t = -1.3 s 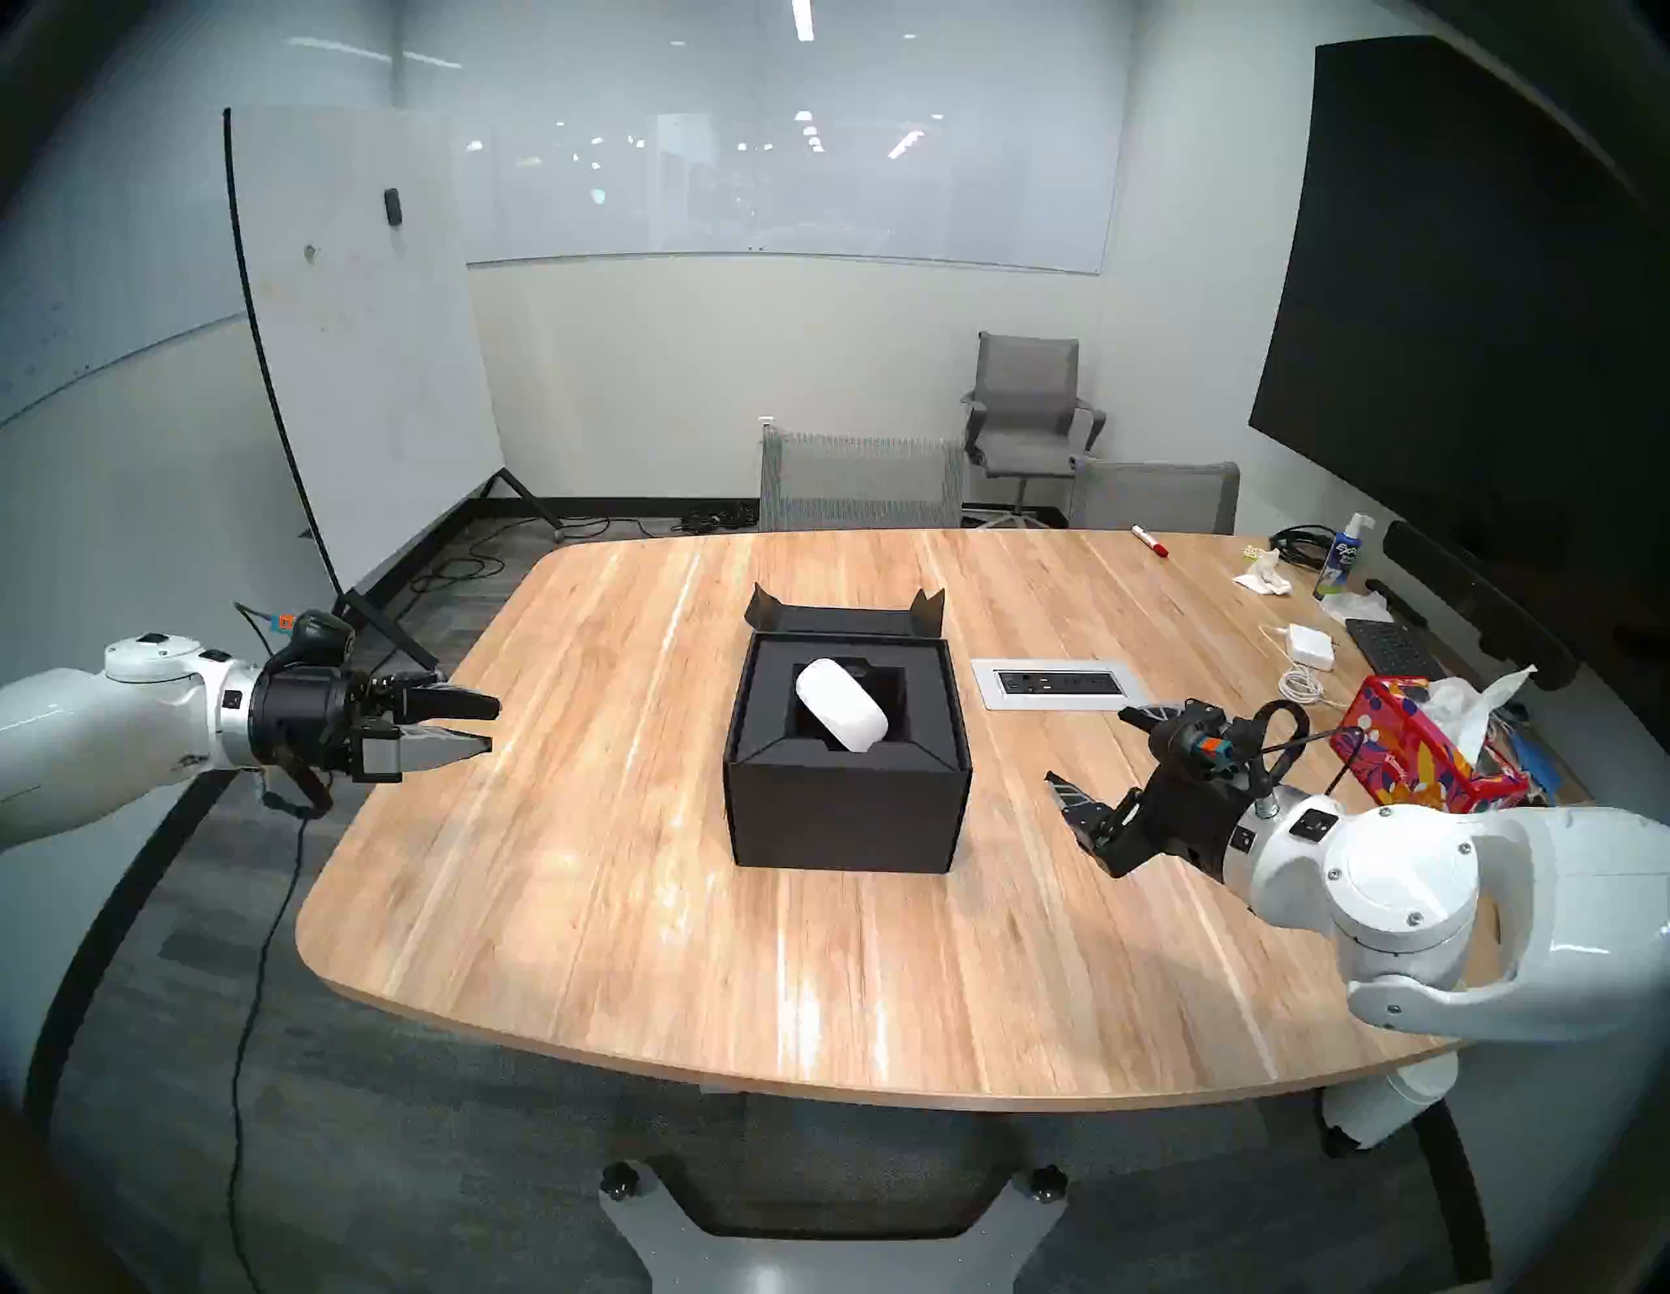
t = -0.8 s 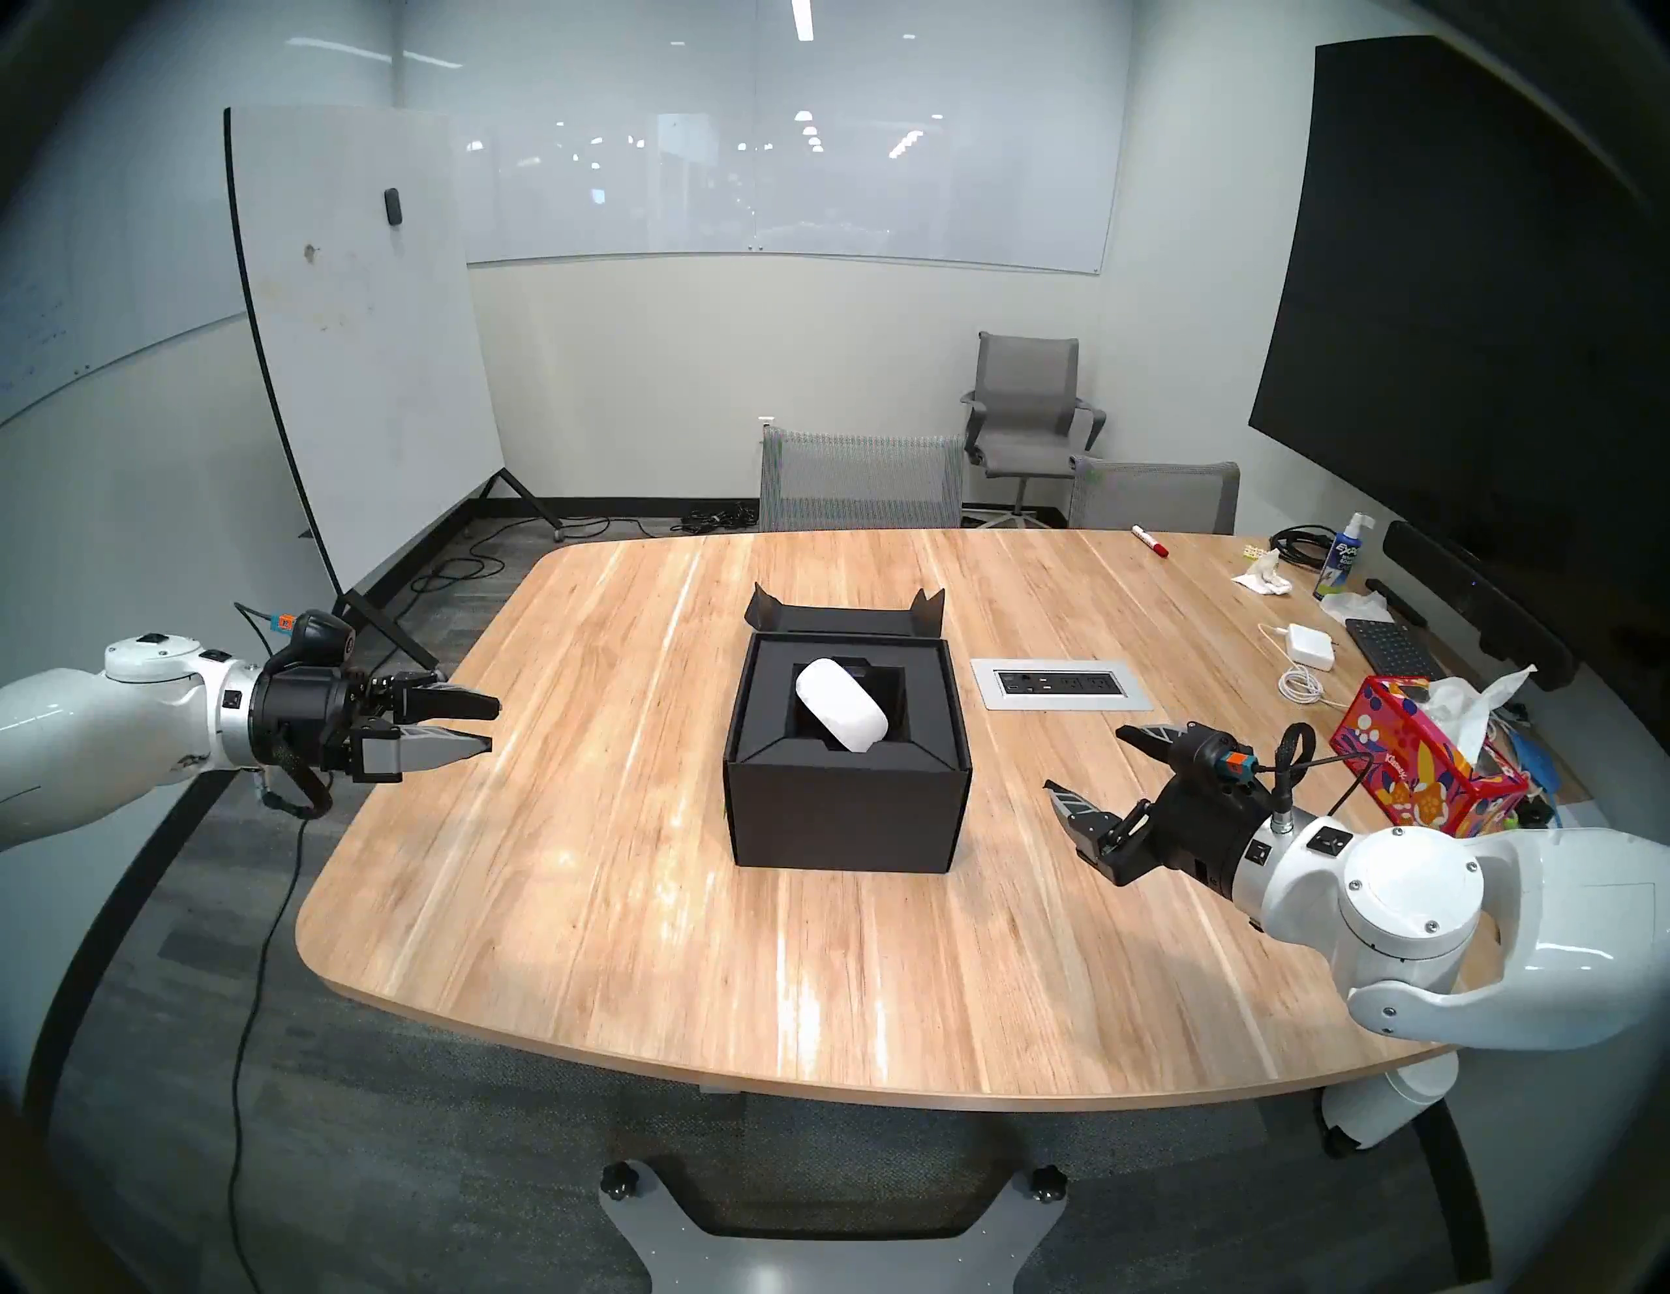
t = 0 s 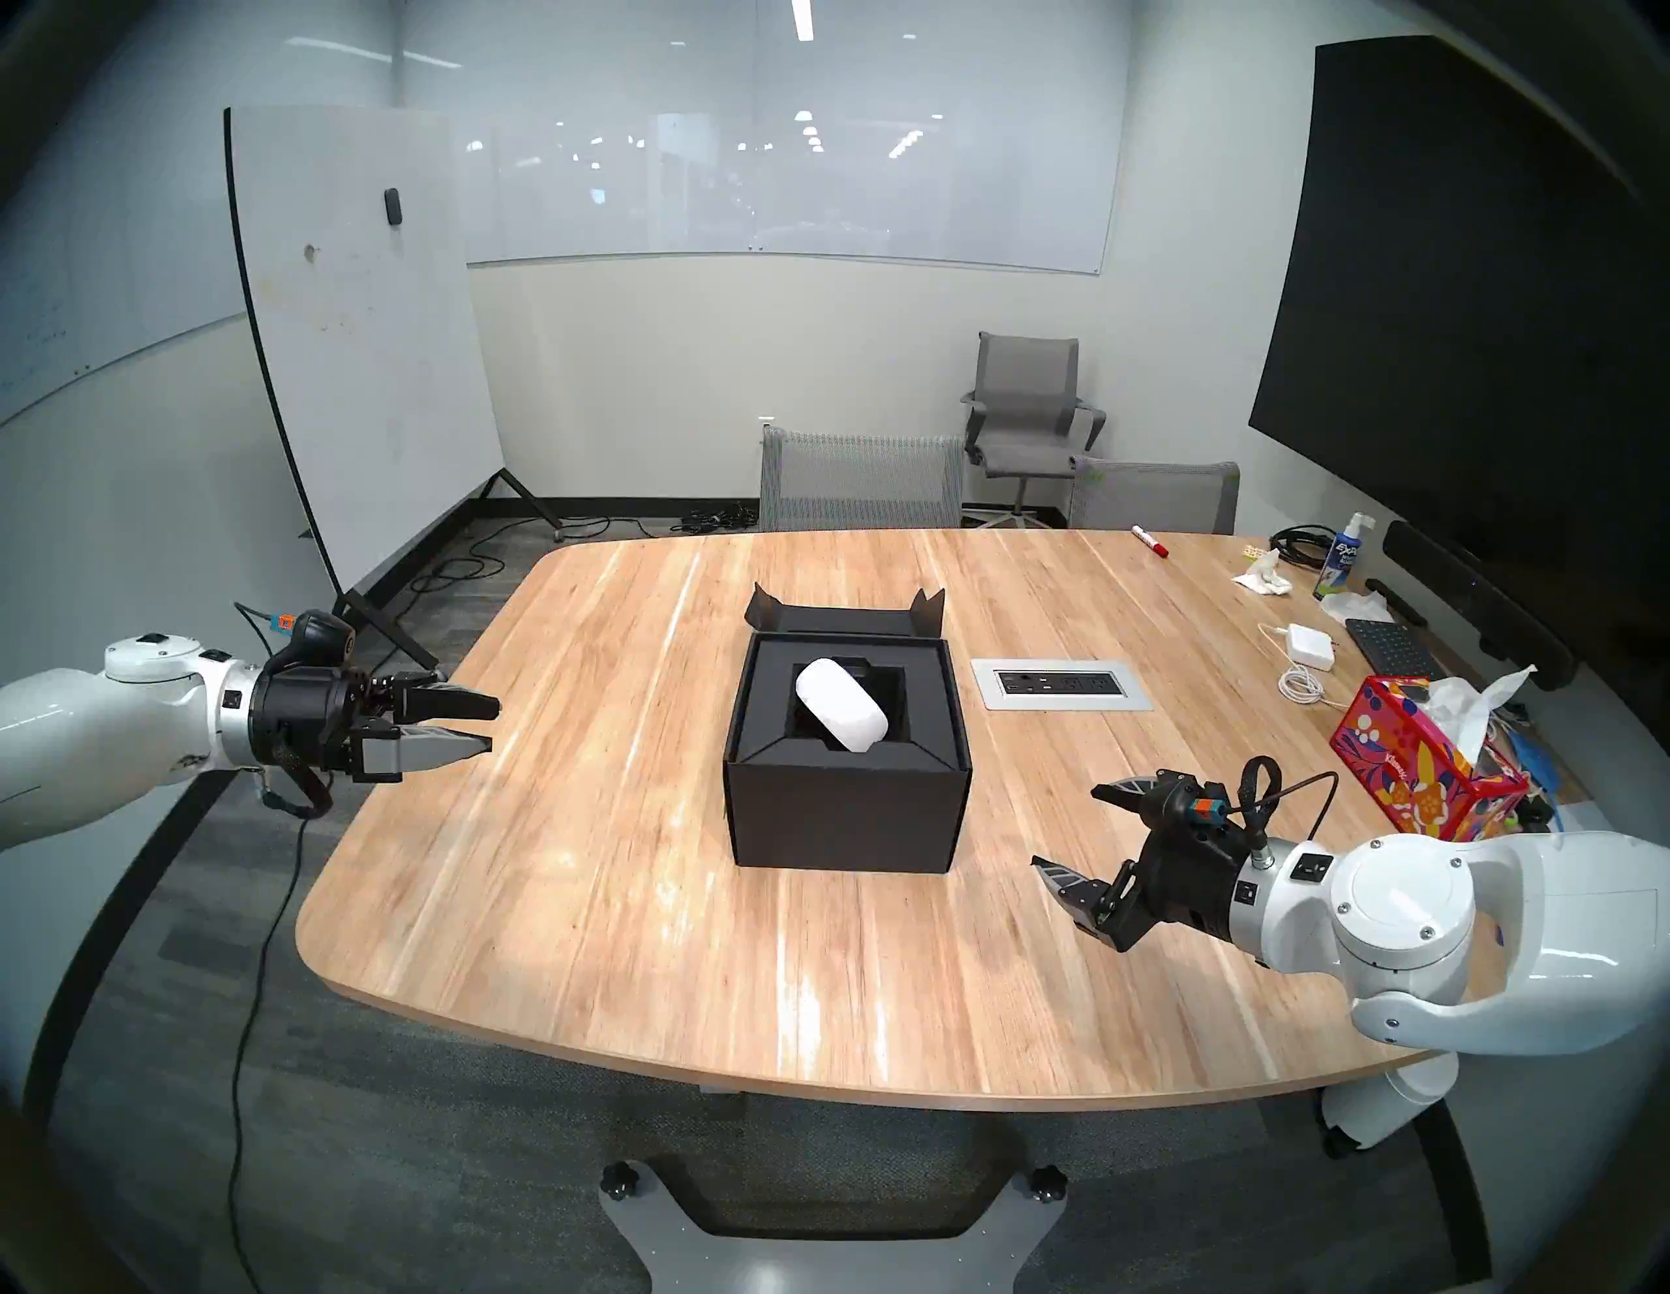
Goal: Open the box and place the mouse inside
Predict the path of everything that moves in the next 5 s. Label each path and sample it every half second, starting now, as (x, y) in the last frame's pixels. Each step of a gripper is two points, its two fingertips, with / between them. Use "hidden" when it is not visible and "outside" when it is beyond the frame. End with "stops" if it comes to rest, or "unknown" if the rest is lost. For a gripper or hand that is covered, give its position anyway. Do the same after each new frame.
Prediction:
robot's left gripper: (500, 705)/(491, 738) (500, 705)/(491, 738) (500, 705)/(491, 738) (500, 705)/(491, 738) (500, 705)/(491, 738) (500, 705)/(491, 738) (503, 706)/(493, 740) (518, 712)/(508, 750) (554, 721)/(548, 766) (600, 728)/(600, 775) (595, 732)/(598, 780)

